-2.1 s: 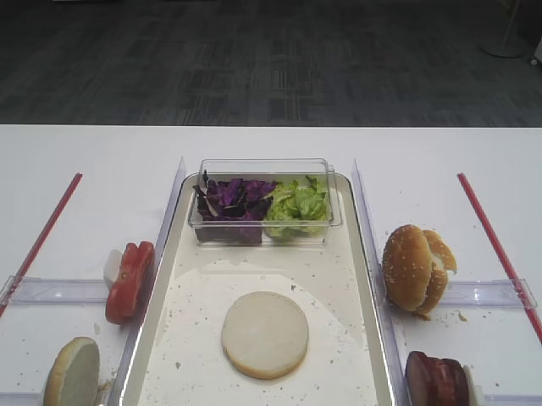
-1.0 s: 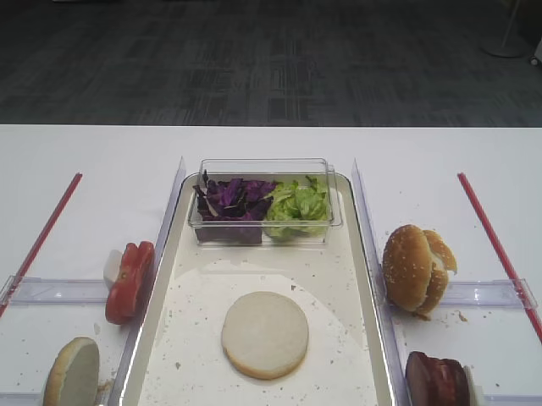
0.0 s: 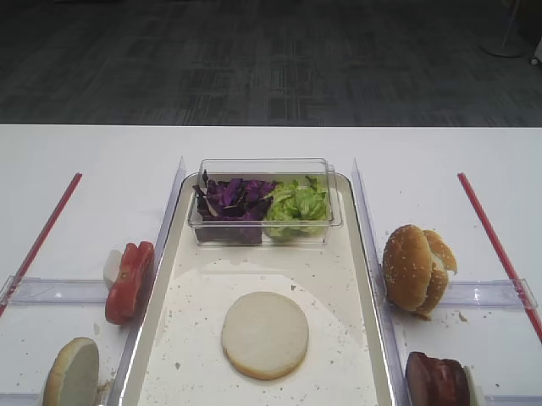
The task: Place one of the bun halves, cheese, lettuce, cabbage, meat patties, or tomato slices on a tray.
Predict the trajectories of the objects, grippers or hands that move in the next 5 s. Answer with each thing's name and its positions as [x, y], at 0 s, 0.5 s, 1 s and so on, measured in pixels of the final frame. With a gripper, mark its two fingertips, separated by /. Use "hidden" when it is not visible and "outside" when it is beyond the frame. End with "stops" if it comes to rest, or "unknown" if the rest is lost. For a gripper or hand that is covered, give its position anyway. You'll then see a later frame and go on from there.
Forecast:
black robot gripper: outside [514, 260]/[540, 260] [460, 184]/[532, 187] [420, 174]/[486, 177] [342, 173]/[405, 172] [283, 184]/[346, 184] [266, 198]/[316, 194] [288, 202]/[319, 197] [299, 203]/[319, 199] [304, 211]/[314, 208] [302, 200]/[307, 197]

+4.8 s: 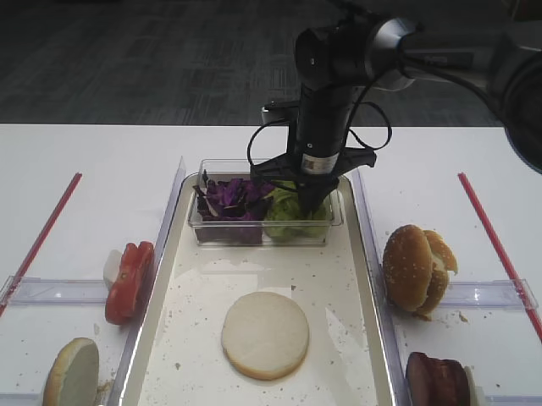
green lettuce leaf: [302, 204] [295, 189] [288, 174] [296, 179] [314, 198] [313, 235] [309, 276] [282, 309] [263, 330] [262, 333] [264, 335]
black robot gripper: [307, 215]/[312, 212] [298, 183]/[303, 181] [289, 152]/[294, 150] [295, 152]/[300, 150] [311, 172]/[316, 170] [309, 207]/[314, 205] [303, 245]/[309, 243] [276, 278]/[283, 275] [256, 299]/[263, 295] [254, 301]/[261, 297] [254, 303]/[263, 299]

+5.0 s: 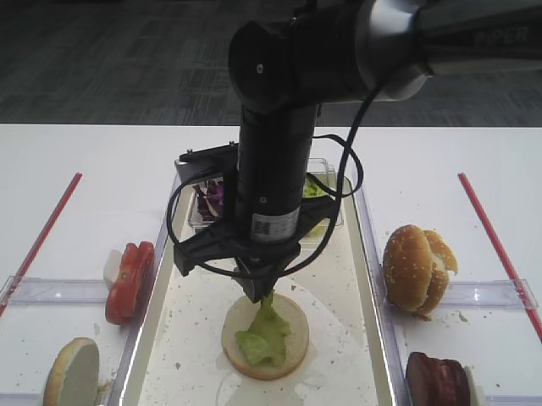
black robot gripper: [254, 303]/[263, 299] [231, 317]/[289, 290] [228, 319]/[292, 288] [256, 272]/[319, 249] [284, 225]/[345, 211] [311, 179]/[372, 172] [411, 155]/[474, 155] [467, 163]/[528, 166] [480, 201]/[535, 202] [493, 239]/[540, 239] [532, 278]/[540, 278]

